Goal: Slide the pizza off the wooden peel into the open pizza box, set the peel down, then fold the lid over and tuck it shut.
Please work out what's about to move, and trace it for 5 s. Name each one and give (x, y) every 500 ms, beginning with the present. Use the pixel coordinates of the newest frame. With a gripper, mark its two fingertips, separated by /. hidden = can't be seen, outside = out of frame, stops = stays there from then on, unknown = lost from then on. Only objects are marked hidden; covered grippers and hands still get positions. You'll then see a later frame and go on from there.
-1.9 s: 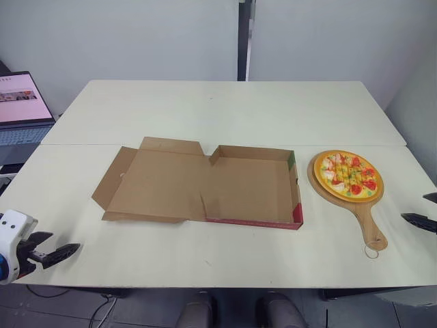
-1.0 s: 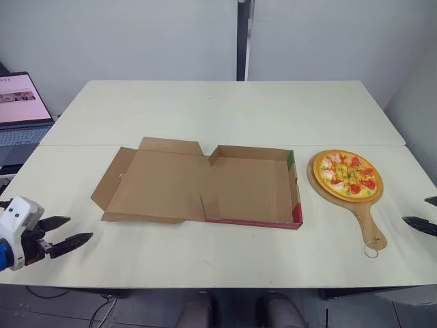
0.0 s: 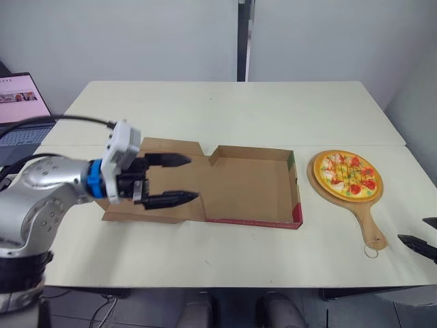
toy pizza: (348, 176) (348, 176) (348, 176) (348, 176) (346, 174) (343, 168) (352, 162) (360, 143) (328, 125) (287, 132) (270, 151)
wooden pizza peel: (349, 189) (349, 189) (349, 189) (349, 189) (348, 187) (345, 182) (353, 175) (362, 156) (334, 137) (297, 136) (298, 131)
left gripper: (192, 161)/(199, 195) (222, 159)/(221, 197) (226, 161)/(224, 201) (231, 162)/(227, 204) (235, 161)/(232, 203) (234, 158)/(232, 198) (226, 150)/(226, 187) (214, 141)/(217, 177) (202, 142)/(207, 177) (187, 147)/(193, 182) (185, 150)/(191, 185)
right gripper: (422, 219)/(397, 235) (422, 223)/(395, 236) (401, 218)/(375, 229) (380, 213)/(356, 223) (369, 202)/(349, 212) (361, 204)/(353, 209) (368, 199)/(361, 203) (379, 180)/(373, 184) (358, 160)/(351, 164) (330, 154)/(324, 161) (332, 148)/(326, 154)

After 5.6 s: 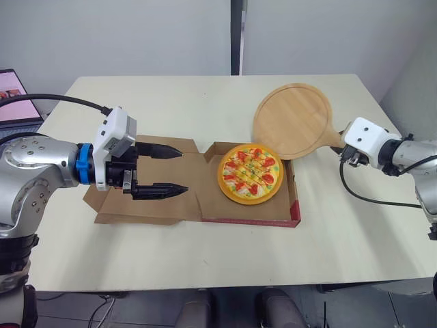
wooden pizza peel: (299, 124) (328, 138) (357, 152) (370, 170) (371, 181) stops
cardboard pizza box: (202, 184) (202, 184) (202, 184) (202, 184) (202, 184) (202, 184) (202, 184) (202, 184) (201, 180) (200, 175) (201, 168)
left gripper: (183, 154)/(188, 189) (196, 151)/(201, 187) (210, 148)/(213, 185) (220, 145)/(222, 184) (206, 149)/(213, 184) (159, 172)/(166, 192) (128, 194)/(125, 205) (129, 192)/(127, 210) (127, 197)/(127, 208) (127, 199)/(128, 204) (134, 185)/(135, 189)
right gripper: (334, 140)/(330, 146) (355, 160)/(350, 165) (376, 180)/(370, 184) (384, 197)/(378, 200) (374, 186)/(361, 197) (323, 154)/(308, 183) (267, 148)/(264, 184) (261, 149)/(260, 186) (259, 149)/(259, 186) (260, 148)/(259, 184) (263, 141)/(259, 175)

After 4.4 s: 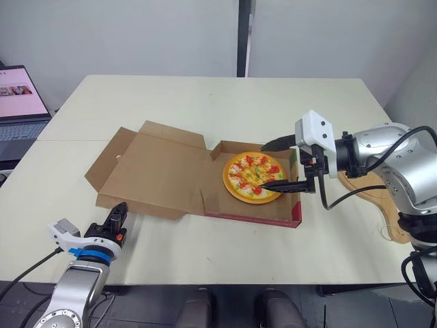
toy pizza: (255, 177) (255, 176) (256, 176) (256, 176) (256, 176) (254, 177) (248, 180) (241, 181) (235, 181) (231, 180) (231, 180)
cardboard pizza box: (199, 177) (201, 169) (202, 161) (209, 160) (217, 158) (222, 155) (222, 150) (222, 149) (221, 151) stops
left gripper: (126, 202)/(126, 206) (133, 188)/(134, 192) (140, 173)/(141, 178) (153, 169)/(154, 173) (166, 165)/(166, 169) (172, 155)/(172, 159) (168, 137)/(168, 140) (167, 129)/(166, 132) (168, 127)/(167, 130) stops
right gripper: (259, 150)/(259, 186) (263, 142)/(259, 177) (266, 135)/(258, 168) (275, 141)/(270, 164) (284, 147)/(282, 159) (291, 155)/(290, 160) (294, 165)/(292, 169) (293, 173)/(291, 177) (290, 180)/(288, 183) (288, 170)/(282, 178) (280, 132)/(267, 145)

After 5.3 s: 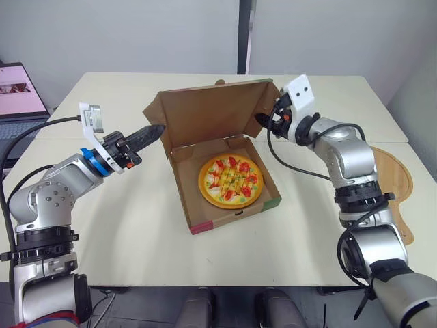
toy pizza: (231, 180) (236, 179) (255, 176) (263, 175) (265, 176) (266, 177) stops
cardboard pizza box: (219, 151) (225, 145) (252, 139) (263, 142) (263, 152) (263, 161) (261, 170) (260, 176) stops
left gripper: (165, 125)/(165, 128) (178, 120)/(178, 123) (208, 108)/(207, 111) (220, 109)/(219, 112) (220, 120)/(220, 122) (221, 130)/(220, 133) (216, 141)/(216, 144) (213, 150)/(214, 154) (214, 154)/(215, 157) (214, 156)/(215, 159) (212, 160)/(214, 164)
right gripper: (269, 105)/(255, 116) (272, 102)/(269, 105) (306, 102)/(303, 106) (317, 111)/(314, 115) (313, 124)/(311, 128) (309, 137)/(307, 141) (306, 157)/(304, 160) (305, 176)/(302, 179) (318, 187)/(301, 193) (333, 174)/(313, 181) (325, 151)/(320, 153)

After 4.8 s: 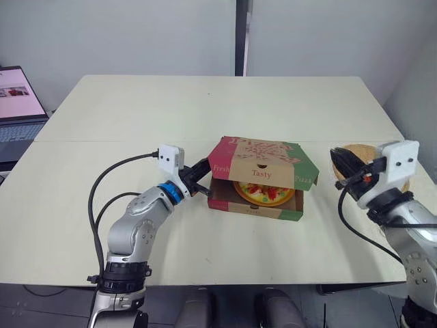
left gripper: (212, 159)/(214, 163) (211, 162)/(214, 167) (216, 143)/(222, 157) (223, 128)/(231, 148) (234, 143)/(239, 155) (246, 157)/(246, 163) (251, 167)/(250, 170) (252, 173)/(251, 176) stops
right gripper: (337, 148)/(330, 150) (309, 155)/(305, 158) (300, 159)/(298, 161) (298, 163)/(296, 166) (301, 174)/(299, 177) (304, 185)/(302, 189) (306, 193)/(305, 196) (308, 197)/(307, 200) (305, 198)/(304, 201) (312, 192)/(305, 202) (317, 177)/(302, 203)

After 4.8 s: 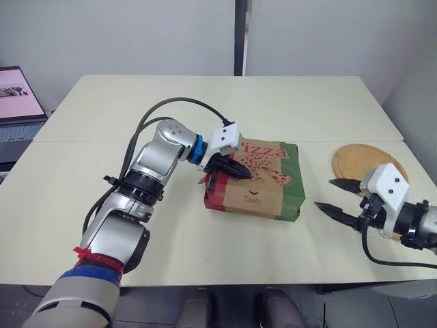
cardboard pizza box: (254, 180) (255, 180) (250, 178) (247, 175) (244, 172) (242, 169) (241, 167) (241, 164) (241, 162) stops
left gripper: (251, 174)/(251, 178) (251, 174)/(251, 177) (255, 176)/(253, 178) (253, 175)/(252, 178) (252, 174)/(251, 177) (250, 173)/(250, 176) (249, 172)/(248, 175) (246, 167)/(246, 169) (243, 160)/(242, 163) (242, 161)/(241, 164) (241, 166)/(240, 170)
right gripper: (328, 181)/(314, 202) (299, 172)/(284, 203) (292, 167)/(277, 199) (290, 163)/(274, 195) (287, 160)/(270, 190) (284, 156)/(267, 187) (282, 154)/(264, 185) (281, 151)/(263, 181) (280, 147)/(263, 178) (279, 145)/(264, 175) (281, 151)/(267, 180)

